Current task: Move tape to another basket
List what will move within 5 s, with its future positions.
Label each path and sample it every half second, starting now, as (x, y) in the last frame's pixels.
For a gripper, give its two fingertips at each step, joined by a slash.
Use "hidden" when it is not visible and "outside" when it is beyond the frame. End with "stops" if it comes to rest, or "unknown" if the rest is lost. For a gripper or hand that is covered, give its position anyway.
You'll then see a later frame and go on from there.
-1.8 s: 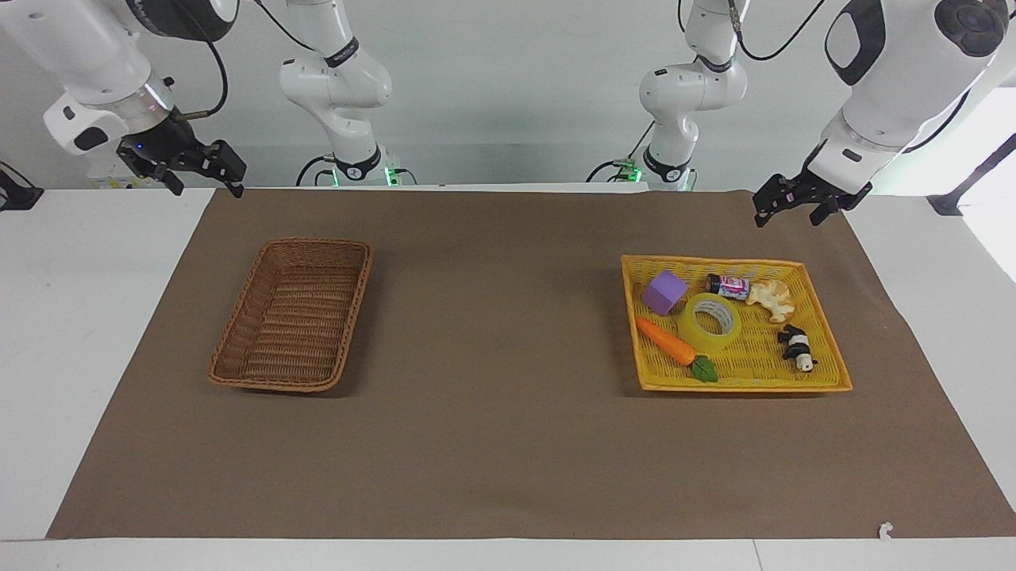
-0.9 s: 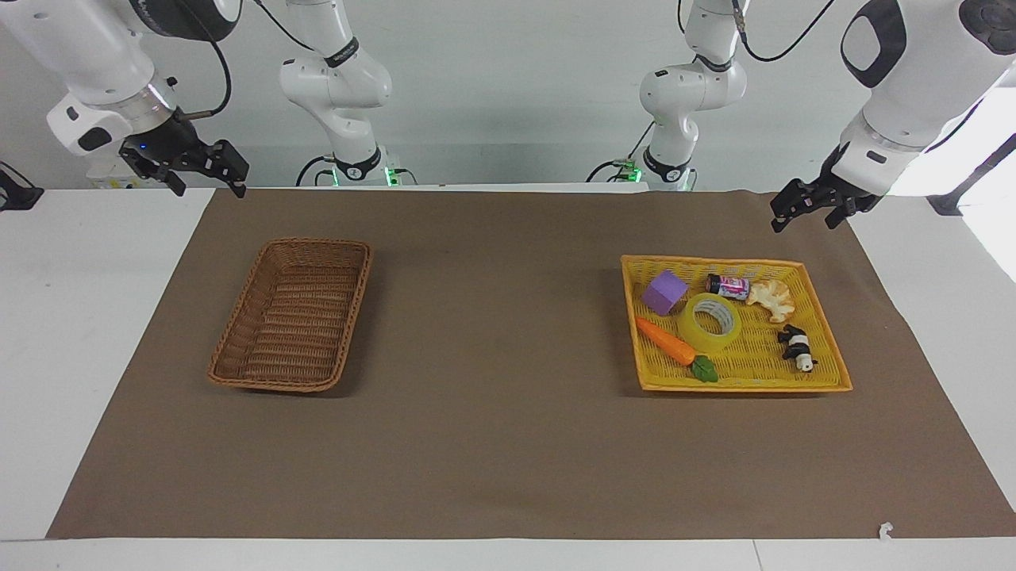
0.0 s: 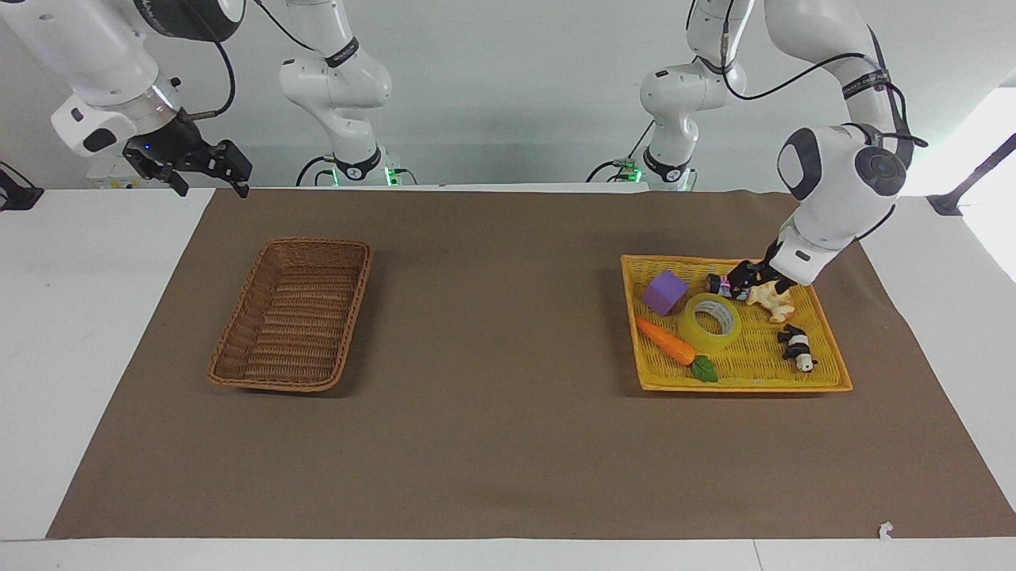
yellow tape roll: (710, 324) (710, 324) (710, 324) (710, 324) (710, 324) (710, 324) (710, 319) (711, 317) (675, 312) (602, 294) (540, 271)
robot's left gripper: (736, 295)/(778, 291) (727, 310)/(766, 306) (724, 316)/(760, 312) (710, 323)/(745, 320) (711, 322)/(746, 318) (717, 321)/(745, 317) (723, 321)/(732, 319) (732, 322)/(742, 321) (720, 317)/(730, 315) (606, 295)/(616, 293) (553, 274)/(562, 272)
robot's right gripper: (186, 191)/(242, 192) (187, 190)/(243, 192) (188, 190)/(243, 191) (188, 190)/(243, 191) (188, 190)/(243, 191) (188, 190)/(243, 191) (188, 190)/(243, 191) (188, 190)/(243, 191) (199, 187)/(253, 186) (242, 190)/(286, 176) (298, 177)/(322, 149)

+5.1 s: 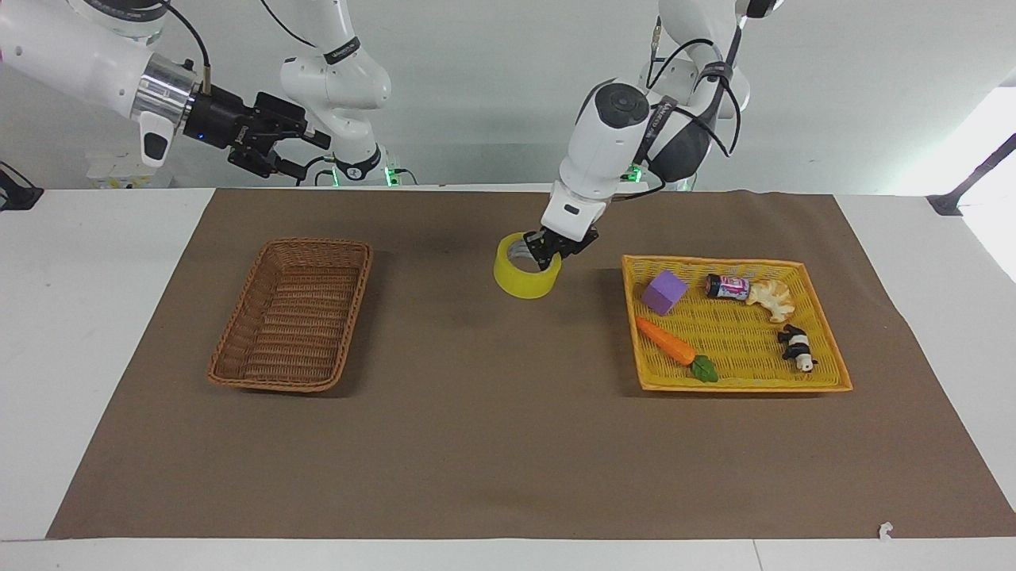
yellow tape roll: (527, 265) (498, 254) (485, 249) (475, 240) stops
robot's left gripper: (541, 268)/(551, 266) (518, 262)/(528, 261) (500, 254)/(511, 253) (490, 245)/(501, 245) stops
robot's right gripper: (308, 173)/(329, 144) (343, 172)/(352, 141) (356, 186)/(361, 155) (369, 214)/(377, 186) (384, 225)/(393, 198) (401, 230)/(413, 203) (413, 237)/(427, 210) (424, 241)/(439, 214) (433, 244)/(449, 216) stops

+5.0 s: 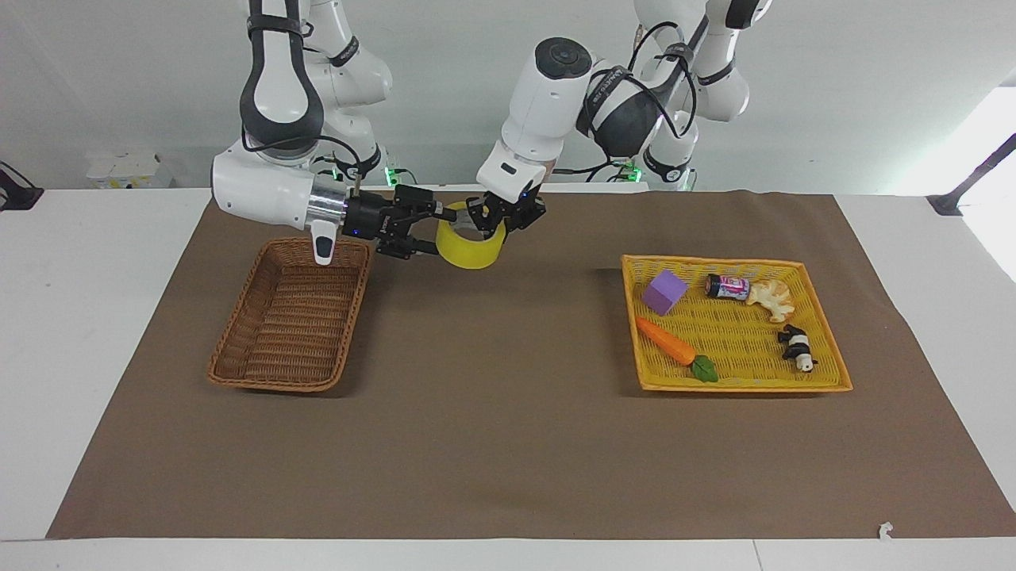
yellow tape roll: (470, 235) (470, 235) (470, 235) (470, 235) (470, 235) (463, 236) (434, 239) (374, 252) (333, 262) (319, 274) (312, 286)
robot's left gripper: (488, 242)/(499, 242) (488, 242)/(499, 242) (488, 242)/(499, 242) (488, 241)/(499, 241) (484, 240)/(503, 240) (477, 230)/(523, 229) (513, 225)/(561, 222) (651, 243)/(697, 236) (781, 262)/(816, 246) (808, 256)/(844, 237) (798, 251)/(835, 233)
robot's right gripper: (439, 248)/(455, 218) (445, 245)/(456, 223) (447, 243)/(457, 224) (447, 242)/(457, 224) (447, 242)/(457, 224) (444, 242)/(453, 224) (418, 246)/(424, 228) (352, 256)/(357, 241) (311, 260)/(315, 248) (302, 271)/(307, 261) (295, 288)/(300, 278)

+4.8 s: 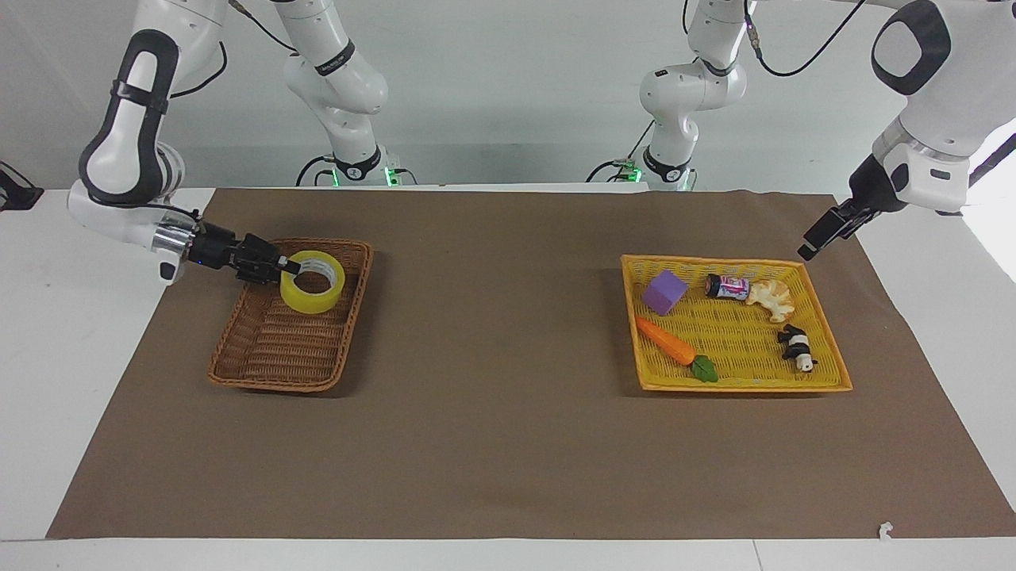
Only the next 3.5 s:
yellow tape roll: (313, 282) (309, 294) (303, 301) stops
robot's left gripper: (807, 255)/(842, 235) (782, 242)/(824, 229) (770, 240)/(814, 229) (769, 244)/(813, 233) (759, 239)/(808, 230) stops
robot's right gripper: (295, 281)/(299, 270) (293, 291)/(299, 281) (272, 292)/(287, 274) (236, 287)/(264, 266) (227, 261)/(270, 244) (189, 209)/(244, 203) (173, 184)/(228, 187) (177, 195)/(232, 199)

